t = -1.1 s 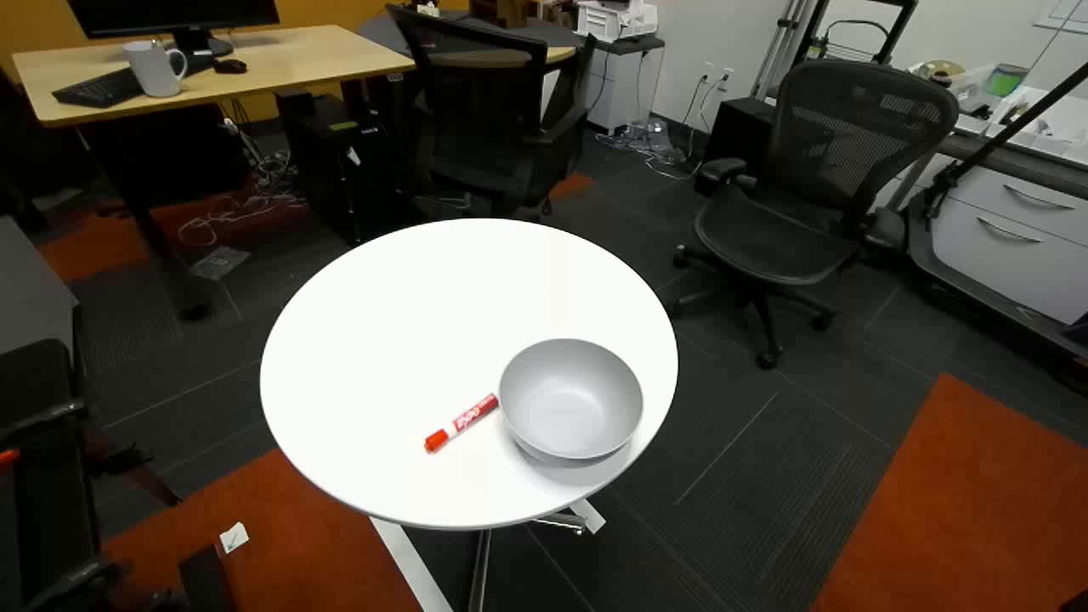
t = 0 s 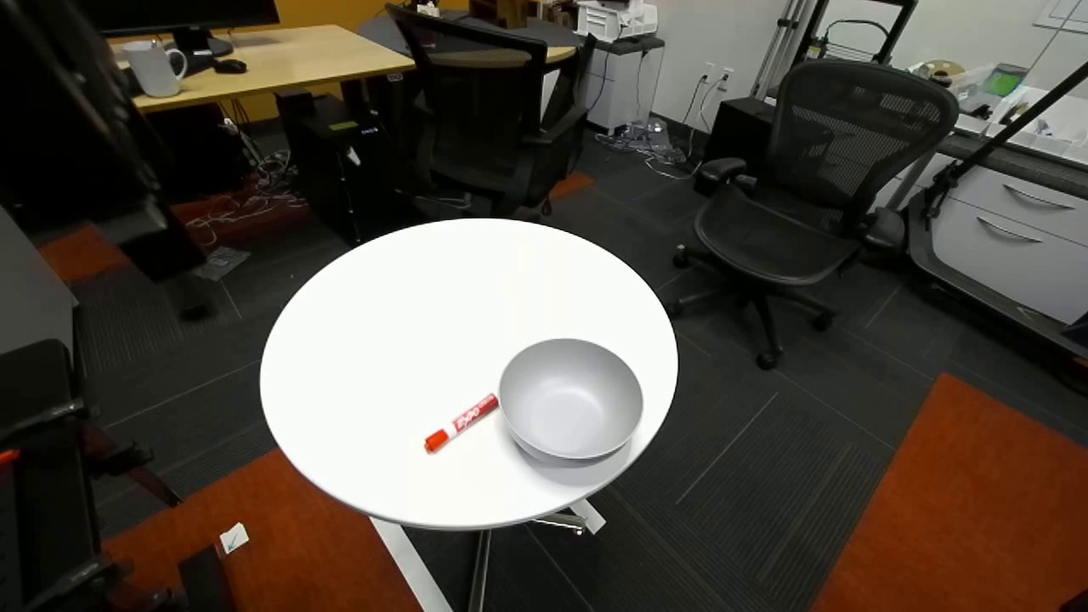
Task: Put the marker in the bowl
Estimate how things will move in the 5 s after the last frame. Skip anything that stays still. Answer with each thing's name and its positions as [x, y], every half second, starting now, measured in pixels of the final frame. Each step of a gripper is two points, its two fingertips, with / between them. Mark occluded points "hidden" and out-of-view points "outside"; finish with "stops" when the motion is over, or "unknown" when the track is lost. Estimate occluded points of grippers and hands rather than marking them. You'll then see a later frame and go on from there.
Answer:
red marker: [462, 422] [462, 422] [462, 422] [462, 422] [462, 422] [462, 422] [462, 422] [466, 428] [472, 407] [478, 384] [484, 360]
gripper: [191, 257]/[158, 167] [312, 370]/[272, 291] [358, 409]/[321, 344] [388, 423]/[357, 362] [443, 433]/[411, 375] [481, 449]/[447, 393] [489, 460]/[454, 406] [488, 458]/[463, 423] [477, 438]/[468, 427] [474, 412]/[464, 403] [489, 369]/[479, 361]

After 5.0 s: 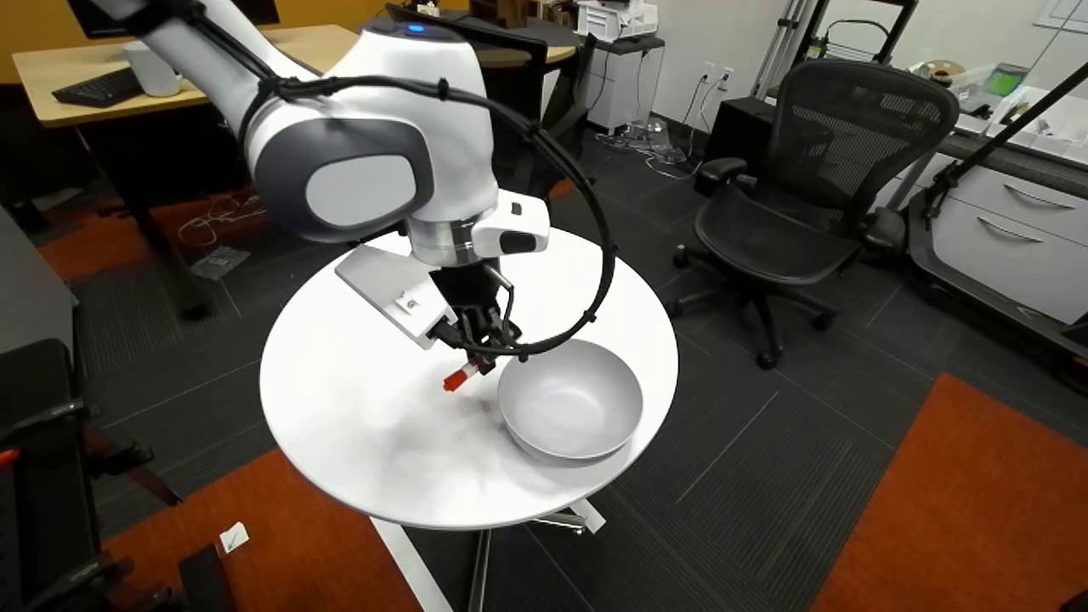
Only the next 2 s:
red marker: [484, 360] [510, 340] [546, 338] [564, 351] [568, 365]
gripper: [489, 369]/[479, 361] [514, 343]/[504, 335] [553, 345]/[542, 336] [570, 358]/[560, 348] [579, 384]/[568, 373]

